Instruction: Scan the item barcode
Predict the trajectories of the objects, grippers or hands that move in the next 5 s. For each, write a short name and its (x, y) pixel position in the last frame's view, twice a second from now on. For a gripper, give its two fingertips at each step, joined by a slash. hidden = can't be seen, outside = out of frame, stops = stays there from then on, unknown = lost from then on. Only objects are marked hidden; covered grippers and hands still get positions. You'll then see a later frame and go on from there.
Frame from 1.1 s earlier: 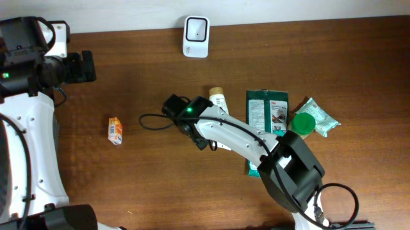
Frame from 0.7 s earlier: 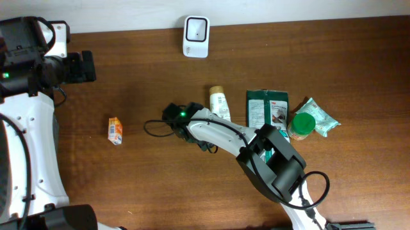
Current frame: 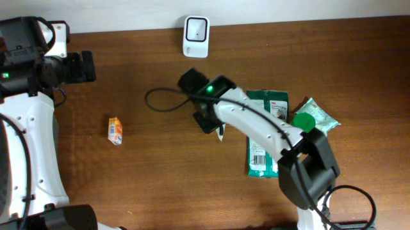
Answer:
white tube with gold cap: (214, 113) (210, 116) (212, 118) (209, 120) (203, 121) (203, 121) (199, 98) (212, 103) (211, 88) (203, 46) (222, 63)
robot's left gripper: (52, 66)/(91, 63) (52, 66)/(91, 63) (74, 68)/(108, 66) (81, 71)/(111, 69) (81, 72)/(111, 69) (64, 74)/(100, 71) (51, 79)/(87, 72) stops
robot's right gripper: (215, 120)/(216, 120) (209, 113)/(222, 109) (205, 119)/(216, 119) (210, 122)/(214, 119) (184, 129)/(197, 120) (192, 132)/(208, 133) (196, 115)/(196, 115) (210, 125)/(210, 124) (208, 111)/(208, 111) (211, 36)/(212, 36) (229, 40)/(229, 40)

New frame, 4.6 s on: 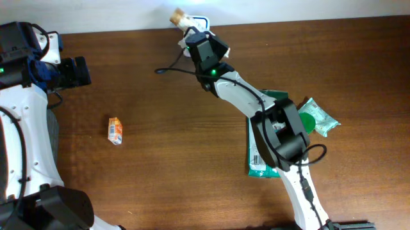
white tube with gold cap: (201, 34) (229, 73) (258, 112) (263, 132) (255, 137) stops
robot's left gripper: (51, 80)/(87, 72) (51, 79)/(87, 72) (51, 80)/(87, 72) (51, 80)/(87, 72) (51, 80)/(87, 72) (50, 80)/(87, 72) (51, 80)/(87, 72) (50, 79)/(86, 72) (79, 125)/(118, 121) (92, 150)/(129, 146) (92, 150)/(129, 146)
robot's right gripper: (219, 40)/(219, 40) (228, 48)/(229, 48) (264, 111)/(264, 111) (256, 134)/(279, 133) (267, 134)/(304, 122) (279, 132)/(316, 125) (274, 142)/(307, 137) stops

